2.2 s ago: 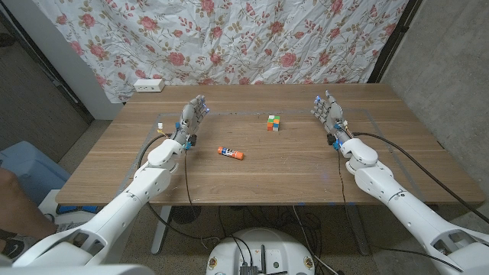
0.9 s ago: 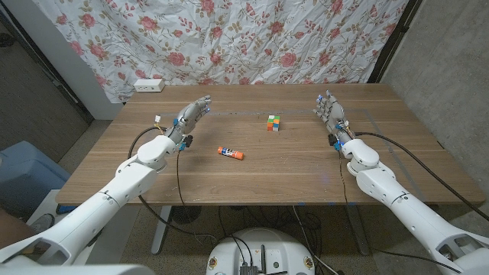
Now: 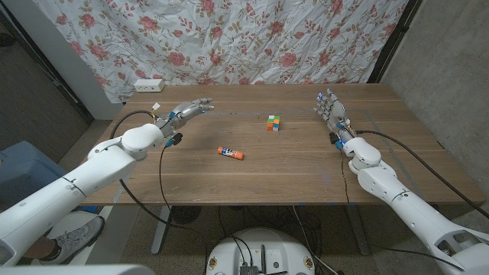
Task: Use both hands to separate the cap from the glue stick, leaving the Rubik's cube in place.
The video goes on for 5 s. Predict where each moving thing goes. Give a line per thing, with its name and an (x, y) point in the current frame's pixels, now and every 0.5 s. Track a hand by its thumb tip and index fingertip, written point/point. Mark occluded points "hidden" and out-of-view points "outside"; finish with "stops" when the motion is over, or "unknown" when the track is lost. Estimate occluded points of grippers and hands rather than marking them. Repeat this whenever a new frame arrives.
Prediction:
left robot hand: (213, 107)/(212, 99) (219, 115)/(217, 105) (219, 124)/(220, 111) (219, 132)/(222, 117) (219, 141)/(225, 124) (219, 146)/(227, 129) (221, 151)/(230, 134) (225, 155)/(233, 139) (228, 158)/(235, 143) (230, 160)/(237, 146) (231, 161)/(237, 148)

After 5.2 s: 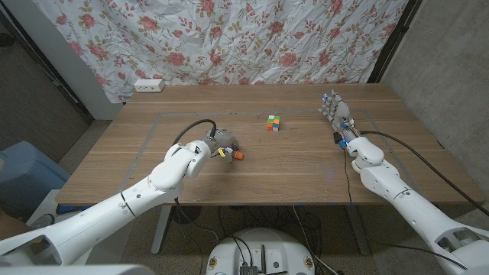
glue stick body: (228, 153) (228, 153) (228, 153) (228, 153) (228, 153) (226, 153) (226, 152) (226, 149) (228, 145) (230, 141) (234, 137)
orange glue stick cap: (239, 156) (239, 156) (239, 156) (238, 158) (238, 158) (236, 158) (236, 157) (237, 152) (239, 147) (241, 142) (245, 137)
left robot hand: (231, 161)/(238, 149) (231, 160)/(237, 150) (230, 159)/(236, 150) (229, 159)/(234, 150) (229, 159)/(234, 150) (228, 159)/(233, 150) (228, 158)/(232, 150) (229, 155)/(233, 147) (231, 151)/(235, 143) (234, 147)/(237, 139) (238, 142)/(240, 134)
right robot hand: (333, 90)/(325, 95) (333, 91)/(326, 95) (334, 91)/(327, 95) (335, 91)/(328, 95) (335, 90)/(328, 95) (337, 90)/(329, 94) (337, 89)/(329, 93) (335, 88)/(328, 92) (333, 87)/(325, 91) (329, 87)/(322, 91) (323, 88)/(317, 90)

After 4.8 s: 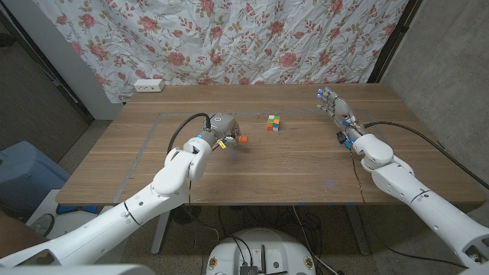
glue stick body: (231, 139) (237, 134) (242, 129) (247, 126) (251, 124) (254, 124) (256, 123) (259, 123) (263, 122) stops
orange glue stick cap: (243, 139) (248, 133) (253, 128) (258, 123) (262, 120) (265, 119) (267, 118) (270, 117) (273, 116) stops
left robot hand: (236, 144)/(238, 136) (241, 139)/(243, 130) (246, 134)/(247, 125) (252, 130)/(251, 119) (257, 127)/(255, 117) (260, 126)/(258, 116) (262, 125)/(260, 115) (265, 125)/(263, 115) (267, 124)/(266, 114) stops
right robot hand: (326, 87)/(319, 90) (317, 90)/(313, 90) (308, 93)/(306, 90) (301, 97)/(301, 90) (296, 103)/(296, 91) (291, 108)/(292, 92) (287, 110)/(288, 93) (284, 113)/(285, 95) (282, 115)/(281, 98) (282, 117)/(279, 99) (283, 119)/(279, 102)

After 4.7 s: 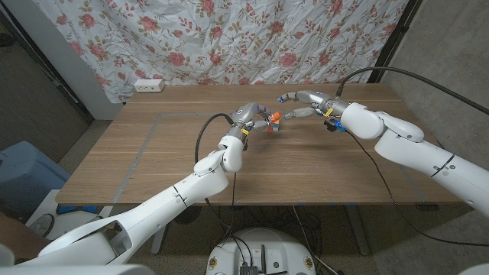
right robot hand: (283, 118)/(279, 100) (283, 121)/(279, 103) (283, 122)/(279, 106) (283, 122)/(279, 109) stops

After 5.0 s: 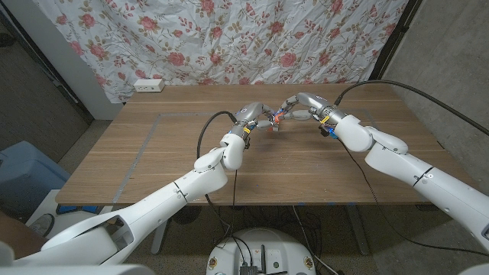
right robot hand: (282, 117)/(279, 112) (282, 117)/(279, 111) (282, 116)/(280, 111) (283, 116)/(281, 110) (284, 115)/(282, 109) (285, 113)/(283, 108) (284, 112)/(282, 105) stops

